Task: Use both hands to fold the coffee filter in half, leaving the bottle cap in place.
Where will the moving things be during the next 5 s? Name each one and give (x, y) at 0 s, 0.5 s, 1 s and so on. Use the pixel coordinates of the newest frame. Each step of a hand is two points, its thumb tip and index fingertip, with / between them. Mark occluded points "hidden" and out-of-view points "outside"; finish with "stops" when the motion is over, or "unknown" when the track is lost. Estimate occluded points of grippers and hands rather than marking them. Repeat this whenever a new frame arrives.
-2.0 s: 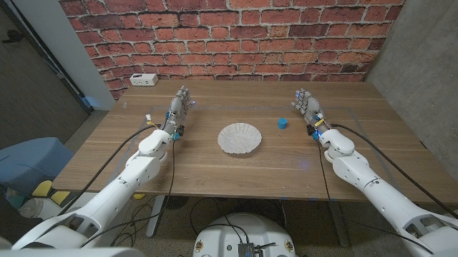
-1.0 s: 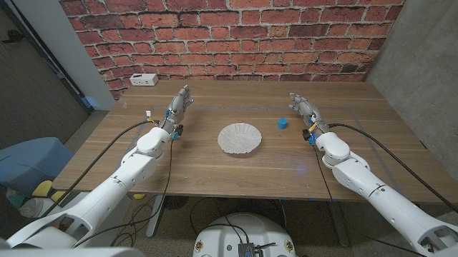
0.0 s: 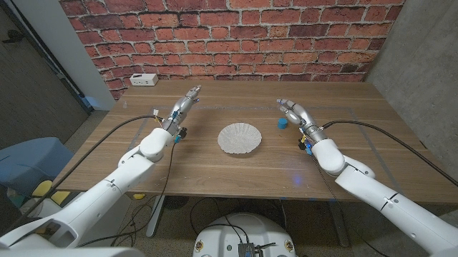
left robot hand: (196, 92)/(200, 86) (200, 95)/(205, 89) (203, 99)/(208, 93) (206, 102)/(210, 95) (208, 104)/(211, 98) (208, 105)/(211, 99) (207, 111)/(211, 104) (213, 119)/(218, 113) (222, 127)/(229, 121) (233, 127)/(240, 119) (240, 129)/(248, 123)
right robot hand: (281, 109)/(278, 101) (276, 116)/(272, 107) (270, 124)/(265, 116) (264, 132)/(258, 124) (256, 139)/(251, 132) (253, 146)/(248, 139) (253, 149)/(250, 146) (252, 150)/(250, 147) (252, 149)/(250, 146) (252, 147)/(251, 143) (252, 146)/(252, 142)

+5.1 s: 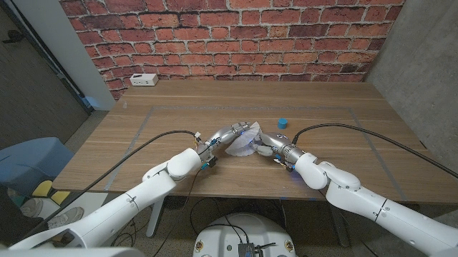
white paper coffee filter: (245, 141) (249, 141) (251, 141) (253, 140) (254, 140) (258, 141) (262, 142) (264, 143) stops
left robot hand: (241, 130)/(249, 124) (243, 132)/(251, 126) (245, 133)/(253, 128) (245, 131)/(253, 128) (246, 128)/(254, 124) (248, 125)/(256, 120) (250, 125)/(257, 120) (253, 127)/(260, 122) (255, 128)/(263, 124) stops
right robot hand: (253, 146)/(252, 142) (259, 143)/(257, 139) (264, 139)/(262, 134) (265, 136)/(266, 132) (263, 136)/(268, 135) (262, 137)/(267, 134) (263, 137)/(266, 134) (271, 132)/(272, 129) (284, 123)/(281, 119) (290, 115)/(284, 111) (276, 123)/(273, 121)

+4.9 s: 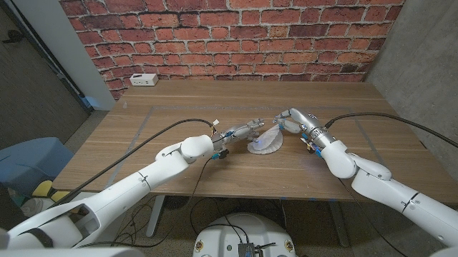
left robot hand: (256, 126)/(264, 123) (257, 125)/(265, 122) (258, 125)/(265, 123) (259, 126)/(265, 125) (261, 127)/(264, 130) (265, 130)/(262, 135) (266, 134)/(260, 138) (265, 136)/(258, 141) (268, 137)/(259, 145) (272, 140)/(262, 144) (273, 140)/(264, 144)
right robot hand: (278, 121)/(274, 119) (269, 128)/(267, 126) (265, 133)/(264, 129) (265, 132)/(266, 130) (267, 131)/(266, 129) (268, 130)/(267, 129) (268, 129)/(267, 129) (268, 129)/(266, 130) (268, 127)/(266, 129) (271, 122)/(268, 126) (277, 119)/(267, 123)

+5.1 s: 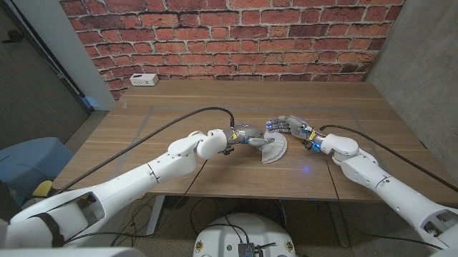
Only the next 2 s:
left robot hand: (273, 141)/(264, 143) (271, 133)/(264, 137) (260, 116)/(260, 114) (236, 94)/(238, 83) (218, 85)/(219, 74)
right robot hand: (278, 119)/(266, 123) (283, 108)/(275, 108) (291, 101)/(284, 97) (299, 96)/(293, 92) (304, 94)/(298, 89)

